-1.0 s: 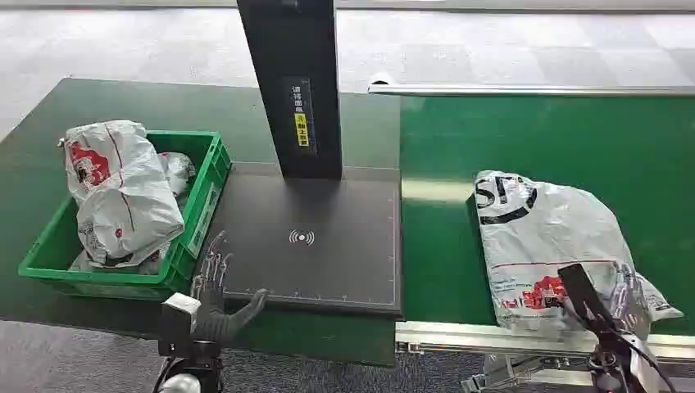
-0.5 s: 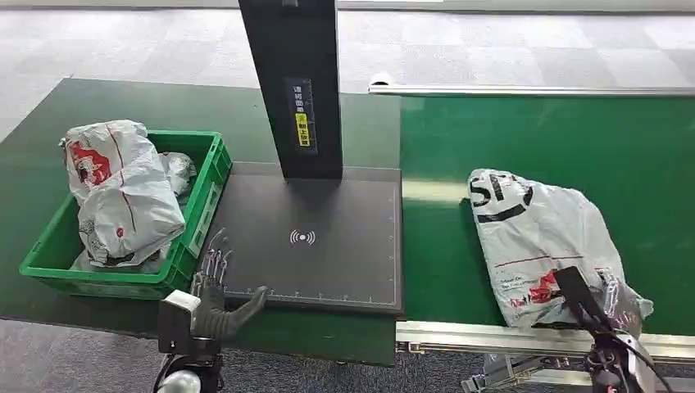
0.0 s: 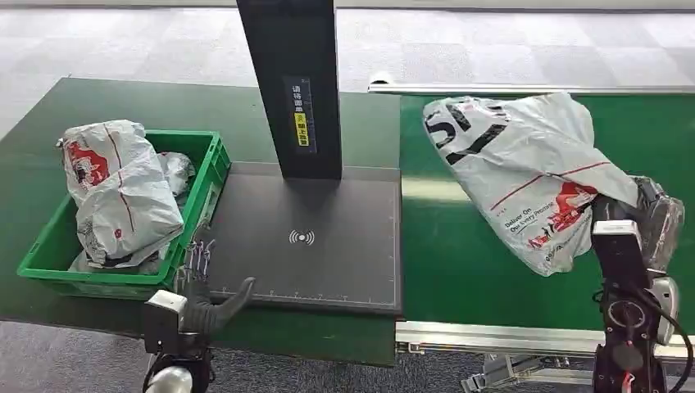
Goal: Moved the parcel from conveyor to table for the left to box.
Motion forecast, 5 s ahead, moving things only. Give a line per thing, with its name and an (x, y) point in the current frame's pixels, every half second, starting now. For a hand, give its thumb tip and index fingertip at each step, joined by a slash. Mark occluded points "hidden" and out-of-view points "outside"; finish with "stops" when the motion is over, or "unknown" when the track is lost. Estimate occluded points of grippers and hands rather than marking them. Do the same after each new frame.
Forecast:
white SF plastic parcel with red and black print: (532, 177) (369, 182) (278, 200) (292, 242) (299, 245) (301, 245) (305, 228) (226, 202) (148, 176) (85, 160) (88, 184)
left robot hand: (252, 279)/(211, 243) (180, 252)/(117, 213) (169, 241)/(97, 200) (214, 244)/(160, 189) (278, 267)/(264, 183) (307, 268)/(318, 212) (325, 256)/(331, 227) (247, 221)/(244, 194) (170, 186)/(157, 160) (109, 163)/(90, 139) (116, 192)/(102, 169)
right robot hand: (597, 201)/(632, 185) (454, 176)/(470, 140) (306, 221)/(324, 201) (320, 257)/(331, 178) (429, 201)/(475, 132) (543, 220)/(595, 176) (514, 230)/(564, 188) (514, 238)/(567, 196) (515, 246)/(570, 205) stops

